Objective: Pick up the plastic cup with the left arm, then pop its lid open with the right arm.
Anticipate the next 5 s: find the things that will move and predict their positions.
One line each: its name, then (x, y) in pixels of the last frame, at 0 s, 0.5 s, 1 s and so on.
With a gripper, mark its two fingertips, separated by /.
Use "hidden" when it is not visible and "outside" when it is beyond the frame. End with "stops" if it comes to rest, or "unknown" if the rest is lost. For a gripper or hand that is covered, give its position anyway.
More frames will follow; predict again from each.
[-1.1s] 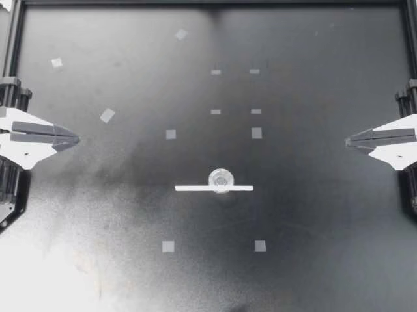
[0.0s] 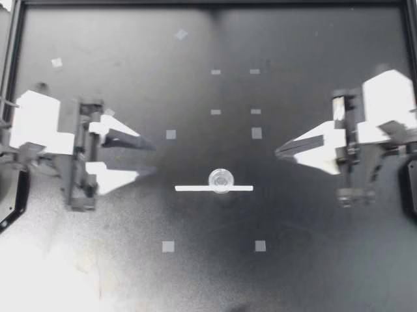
robot's left gripper: (148, 138)/(146, 173) (178, 155)/(178, 188) (188, 165)/(189, 196) (198, 168)/(199, 199) (198, 161)/(201, 195) (208, 162)/(211, 196) (214, 162)/(217, 196) (215, 162)/(218, 196) (216, 167)/(218, 190) (221, 172)/(222, 190) (214, 174)/(215, 186)
robot's right gripper: (283, 149)/(283, 149) (242, 165)/(242, 165) (230, 171)/(230, 171) (229, 175)/(229, 175) (229, 177)/(229, 177) (229, 178)/(229, 178) (230, 179)/(230, 179) (236, 180)/(236, 180) (236, 180)/(236, 180) (236, 181)/(236, 181) (237, 174)/(237, 173)

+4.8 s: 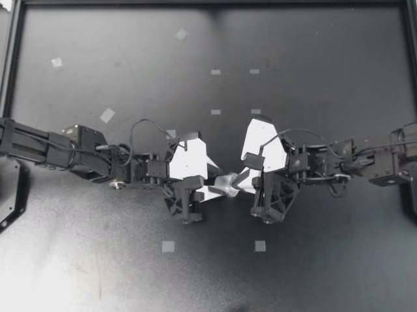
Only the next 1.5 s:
clear plastic cup with lid: (227, 184) (208, 159) (207, 153) (219, 159)
robot's left gripper: (221, 176)/(222, 187) (198, 148)/(199, 163) (206, 144)/(207, 159) (215, 147)/(215, 162)
robot's right gripper: (236, 180)/(236, 180) (267, 159)/(269, 145) (259, 146)/(250, 146) (267, 153)/(246, 148)

